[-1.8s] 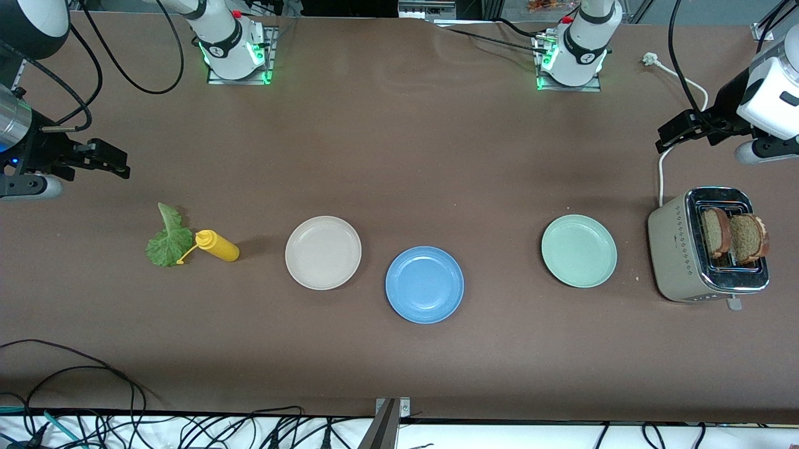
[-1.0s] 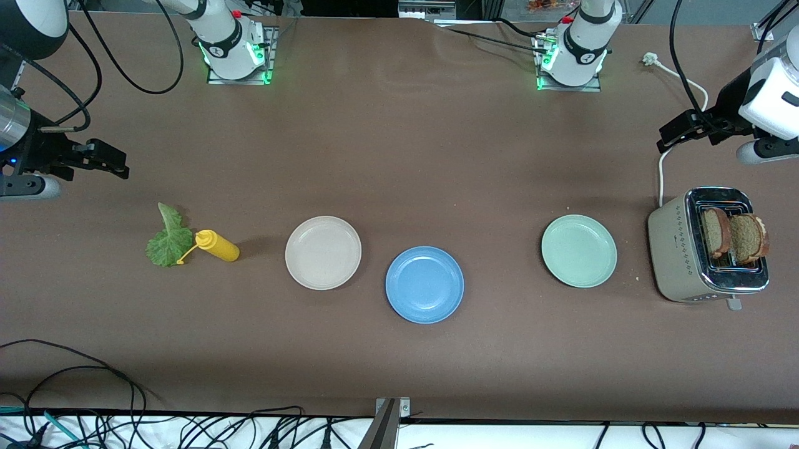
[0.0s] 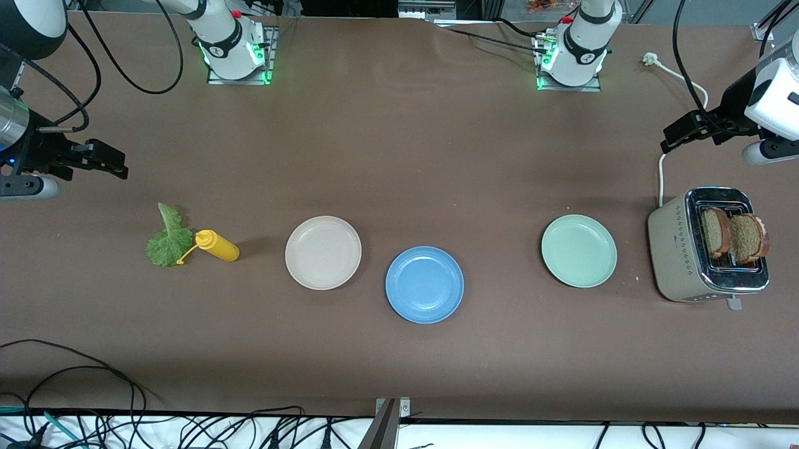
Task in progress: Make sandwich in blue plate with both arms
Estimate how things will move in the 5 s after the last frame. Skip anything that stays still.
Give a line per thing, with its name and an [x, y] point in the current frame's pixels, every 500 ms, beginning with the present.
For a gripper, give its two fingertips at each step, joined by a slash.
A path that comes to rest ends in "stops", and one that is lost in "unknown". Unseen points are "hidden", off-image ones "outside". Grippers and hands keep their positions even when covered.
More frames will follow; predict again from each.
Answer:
robot's left gripper: [665, 147]/[712, 140] [665, 148]/[713, 140] [675, 154]/[721, 144] [678, 159]/[723, 149] [689, 162]/[737, 156] [691, 175]/[739, 168] [694, 201]/[742, 195] [693, 216]/[738, 212] [691, 222]/[734, 217] [696, 225]/[739, 221] [697, 228]/[740, 224]

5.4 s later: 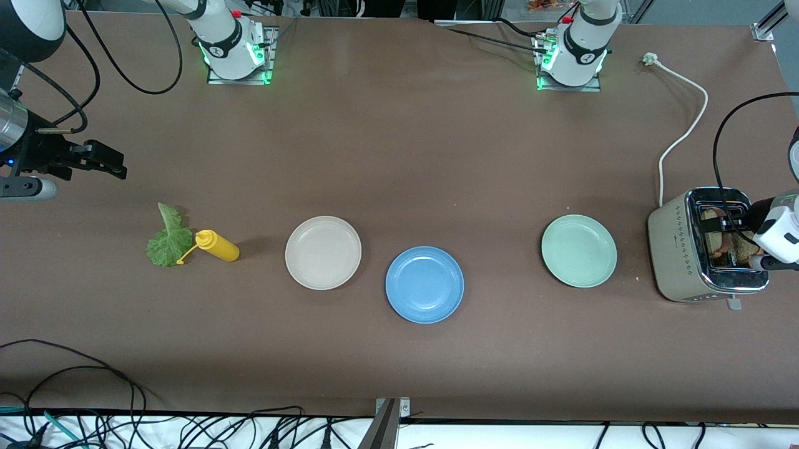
bread slice: [712, 233] [712, 233] [713, 233] [730, 229] [748, 219] [726, 219] [650, 219] [570, 227] [497, 242] [445, 255] [434, 263]
robot's left gripper: [703, 228]/[739, 226] [706, 229]/[730, 228] [715, 229]/[720, 229] [740, 224]/[745, 223] [773, 202]/[777, 202] [745, 205]/[750, 206] [677, 205]/[680, 205] [573, 215]/[575, 215] [486, 227]/[488, 228] [452, 253]/[455, 253] [433, 268]/[435, 268]

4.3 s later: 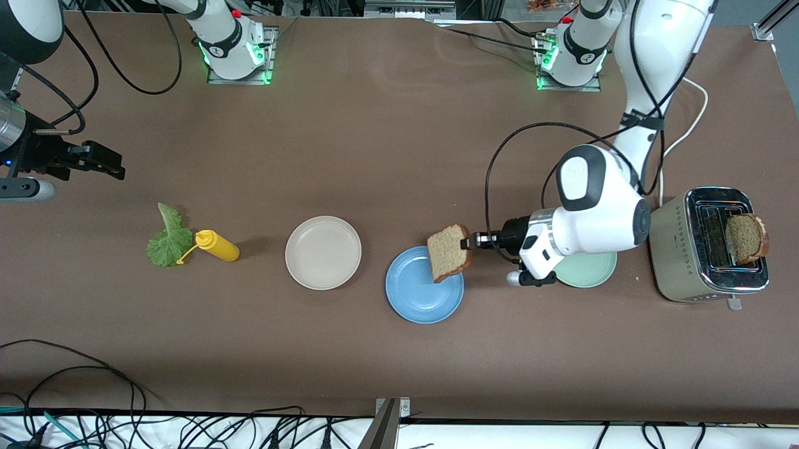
bread slice: [448, 252] [438, 260] [427, 269] [418, 276] [417, 277] [420, 279] stops
robot's left gripper: [461, 244]/[463, 244] [438, 266]/[440, 266] [428, 267]/[430, 267] [428, 267]/[431, 267] [433, 270]/[436, 270] [443, 277]/[459, 286] [469, 280]/[488, 292] [527, 253]/[553, 270] [601, 188]/[641, 203] [643, 139]/[690, 148] [661, 119]/[711, 123]
robot's right gripper: [69, 175]/[120, 175] [69, 175]/[120, 175] [69, 175]/[119, 175] [68, 175]/[119, 175] [68, 175]/[119, 175] [68, 175]/[119, 175] [68, 176]/[119, 176] [68, 179]/[119, 180] [90, 202]/[137, 203] [116, 217]/[157, 215] [139, 218]/[173, 210]

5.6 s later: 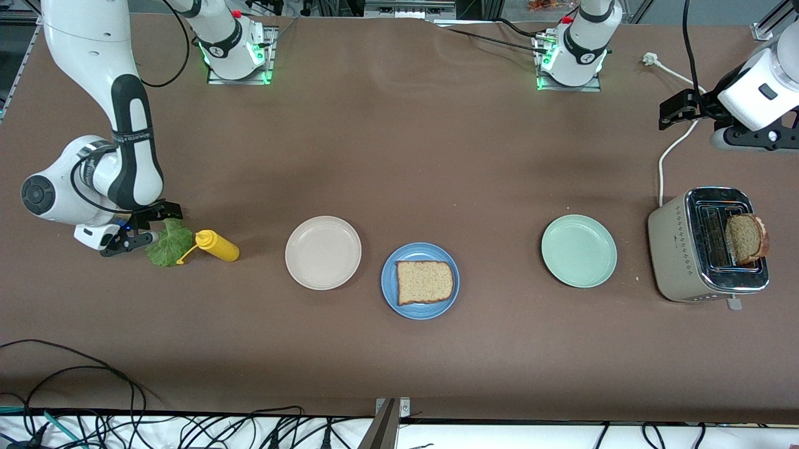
green lettuce leaf: [170, 242] [167, 247] [164, 252] [139, 254] [123, 255] [200, 276] [324, 288] [404, 290] [428, 288] stops
robot's left gripper: [663, 124]/[714, 127] [675, 123]/[729, 125] [675, 125]/[727, 128] [675, 125]/[728, 128] [675, 125]/[728, 128] [676, 125]/[728, 128] [679, 126]/[732, 128] [684, 126]/[737, 128] stops
robot's right gripper: [148, 225]/[178, 215] [158, 223]/[176, 217] [166, 224]/[167, 224] [132, 225]/[133, 224] [110, 223]/[112, 222] [190, 241]/[192, 240] [330, 258]/[332, 257] [401, 264]/[403, 263] [428, 266]/[429, 265] [417, 270]/[418, 269] [419, 267]/[420, 266]

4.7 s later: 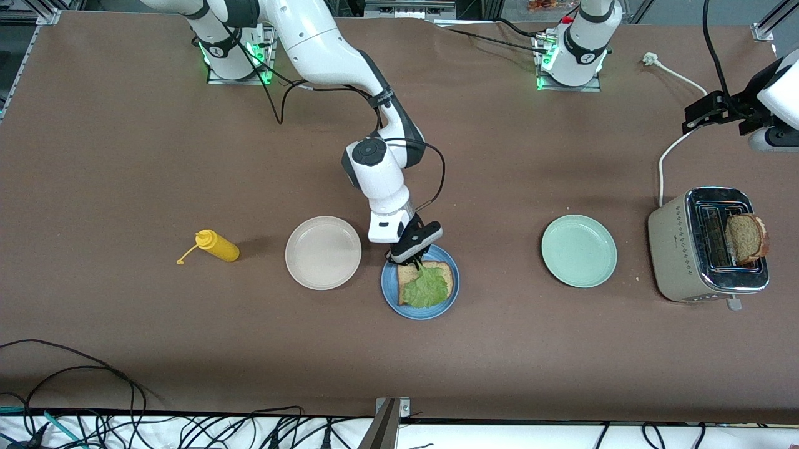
robot's right gripper: [418, 268]/[419, 267] [418, 268]/[421, 266] [408, 275]/[428, 263] [396, 275]/[424, 258] [342, 268]/[379, 249] [235, 251]/[277, 227] [164, 244]/[200, 214] [140, 246]/[166, 212] [140, 238]/[156, 202] [166, 241]/[176, 206] [178, 243]/[186, 209]

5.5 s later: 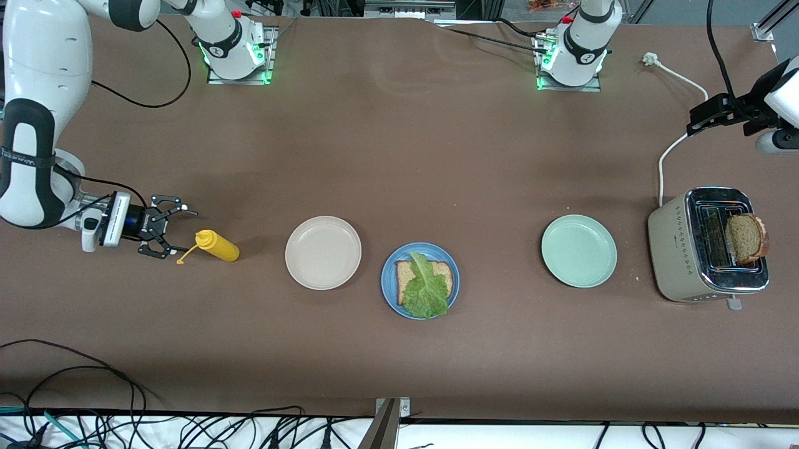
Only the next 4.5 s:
yellow mustard bottle: [217, 246] [217, 246] [217, 246] [214, 254] [210, 263] [206, 272] [259, 285] [317, 297] [335, 297] [346, 294]
robot's right gripper: [189, 248]/[198, 215] [198, 254]/[207, 221] [206, 261]/[214, 228] [217, 267]/[225, 233] [228, 262]/[231, 247] [220, 276]/[222, 266] [240, 297]/[244, 286] [308, 308]/[316, 298] [350, 305]/[357, 296] [347, 307]/[351, 298]

